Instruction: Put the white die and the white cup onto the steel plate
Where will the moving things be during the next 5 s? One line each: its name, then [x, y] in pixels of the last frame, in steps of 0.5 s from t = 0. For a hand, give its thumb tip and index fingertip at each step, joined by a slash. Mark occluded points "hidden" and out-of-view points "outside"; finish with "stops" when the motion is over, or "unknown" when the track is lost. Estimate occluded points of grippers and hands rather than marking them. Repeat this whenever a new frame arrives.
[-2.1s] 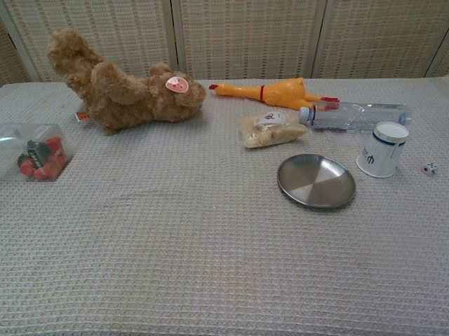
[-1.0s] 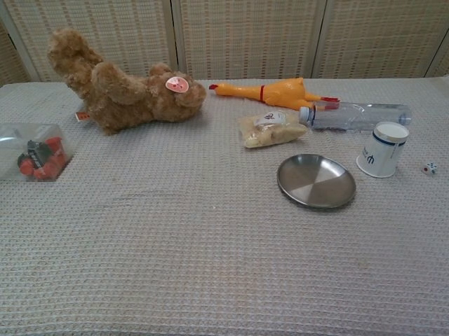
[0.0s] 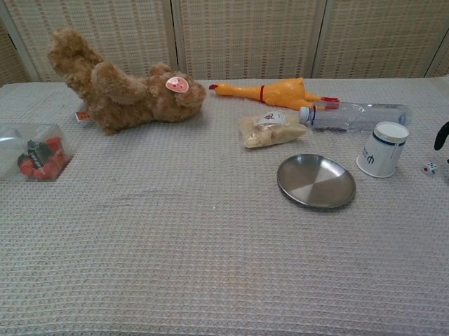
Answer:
white die: [429, 169] [429, 169] [429, 169] [426, 170] [404, 182] [360, 192] [324, 185] [308, 190] stops
white paper cup: [382, 150] [382, 150] [382, 150] [382, 150] [382, 150] [382, 150] [382, 150] [382, 150] [382, 150] [383, 149] [387, 141]
right robot hand: [448, 161]/[437, 148] [430, 171]/[419, 159] [431, 173]/[421, 162] [428, 174]/[419, 166] [406, 186]/[397, 178] [363, 198]/[353, 189] [331, 187]/[319, 173] [337, 173]/[312, 135] [355, 142]/[331, 98] [374, 142]/[356, 104] [371, 137]/[365, 115]

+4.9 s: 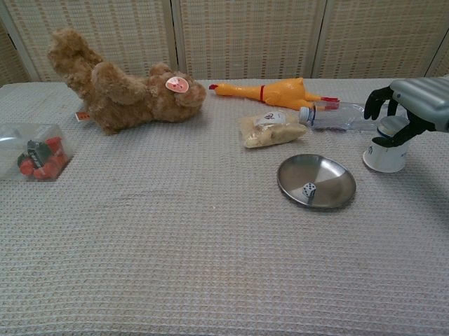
white die: [309, 190] [309, 190] [309, 190] [309, 190] hidden [316, 180] hidden hidden hidden hidden hidden
white paper cup: [388, 144] [369, 149] [342, 170] [332, 171] [327, 165] [330, 160] [328, 166] [327, 167] [326, 171] [328, 167] [321, 176]
right robot hand: [373, 140]/[366, 118] [352, 144]/[349, 123] [328, 164]/[322, 142] [318, 165]/[312, 144] [313, 160]/[309, 140] [315, 156]/[312, 137] [310, 164]/[307, 147] [307, 165]/[305, 148] [307, 168]/[304, 152] [309, 163]/[308, 150] [302, 169]/[302, 158]

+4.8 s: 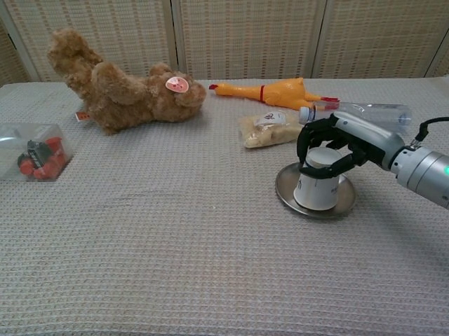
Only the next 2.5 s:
white paper cup: [319, 178] [324, 173] [329, 160] [366, 143] [384, 152] [391, 162]
right robot hand: [300, 170]/[301, 161] [306, 168]/[304, 155] [310, 158]/[309, 142] [344, 145]/[344, 127] [378, 152]/[369, 122] [397, 160]/[381, 120]

